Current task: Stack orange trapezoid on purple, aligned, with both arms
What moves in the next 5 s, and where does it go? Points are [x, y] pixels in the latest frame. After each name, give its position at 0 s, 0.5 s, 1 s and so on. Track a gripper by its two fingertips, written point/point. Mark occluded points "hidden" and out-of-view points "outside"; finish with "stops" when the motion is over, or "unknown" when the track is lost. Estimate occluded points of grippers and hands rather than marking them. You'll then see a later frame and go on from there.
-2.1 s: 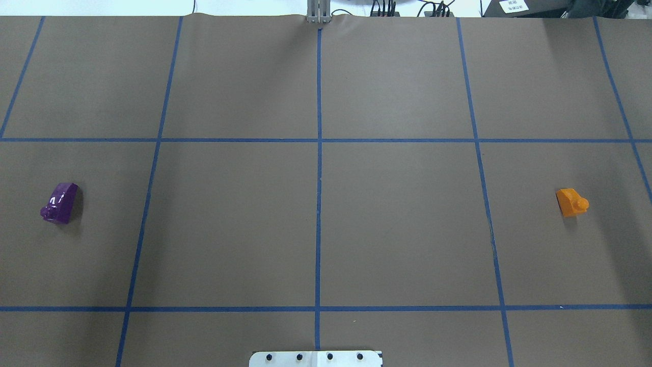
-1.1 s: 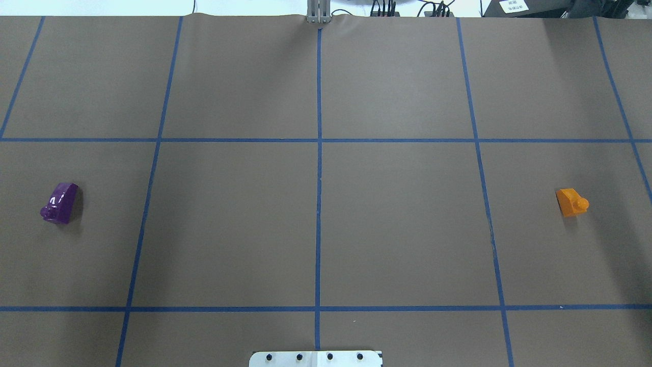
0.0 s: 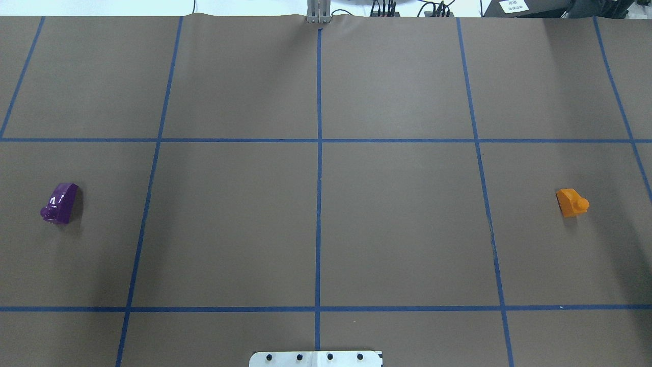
purple trapezoid block: [60, 203] [60, 203] [60, 203] [60, 203] [61, 203] [62, 202] [91, 191] [173, 171] [284, 190] [315, 197] [319, 202]
robot's left gripper: outside outside/[10, 173] [14, 186]/[52, 191] [32, 200]/[68, 205] [45, 208]/[69, 212] [52, 209]/[66, 212] [78, 197]/[92, 199] [167, 176]/[182, 176] [283, 197]/[299, 197] [313, 205]/[327, 205] [313, 208]/[328, 208]
robot's right gripper: outside [638, 158]/outside stops

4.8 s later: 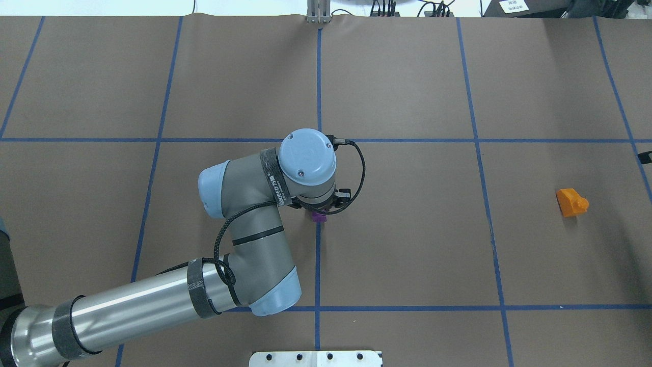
orange trapezoid block: [572, 202] [572, 202] [572, 202] [572, 202] [572, 202] [572, 202] [572, 202] [572, 202] [572, 202] [570, 202] [531, 192]
robot's left gripper: [314, 208]/[328, 208] [313, 209]/[327, 209] [313, 209]/[327, 209] [312, 210]/[328, 210] [306, 207]/[337, 207] [272, 184]/[313, 190] [148, 157]/[189, 174] [113, 142]/[153, 162] [114, 142]/[154, 161] [115, 143]/[156, 161] [108, 146]/[150, 162]
robot's right gripper: [636, 159]/outside [636, 159]/outside [636, 159]/outside [636, 160]/outside [636, 160]/outside [634, 162]/outside [609, 182]/[643, 175] [567, 199]/[602, 195] [547, 203]/[577, 200] [554, 207]/[576, 204] [549, 205]/[562, 203]

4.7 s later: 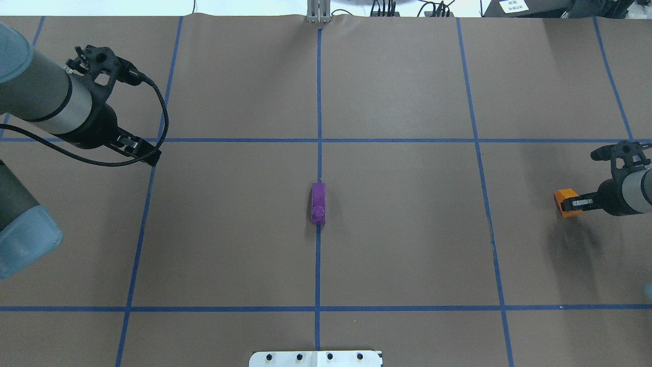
orange trapezoid block: [569, 202] [513, 187] [456, 173] [390, 180] [342, 197] [325, 202] [320, 203] [319, 204] [318, 207] stops
robot's left gripper: [115, 143]/[156, 162] [97, 150]/[140, 166] [19, 139]/[63, 155] outside stops
robot's right gripper: [557, 208]/[573, 206] [537, 198]/[549, 197] [467, 165]/[481, 164] [377, 183]/[392, 183] [327, 204]/[343, 204] [306, 204]/[321, 204] [310, 206]/[325, 206] [309, 207]/[324, 208] [309, 210]/[324, 211] stops

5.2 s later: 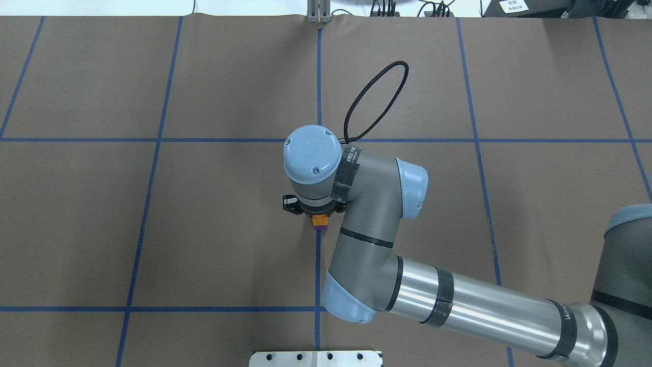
robot's right gripper: [310, 216]/[324, 215] [309, 217]/[323, 216] [310, 218]/[324, 217] [304, 218]/[329, 216] [298, 205]/[339, 202] [365, 159]/[409, 155] [489, 126]/[530, 114] [635, 124]/outside outside outside outside

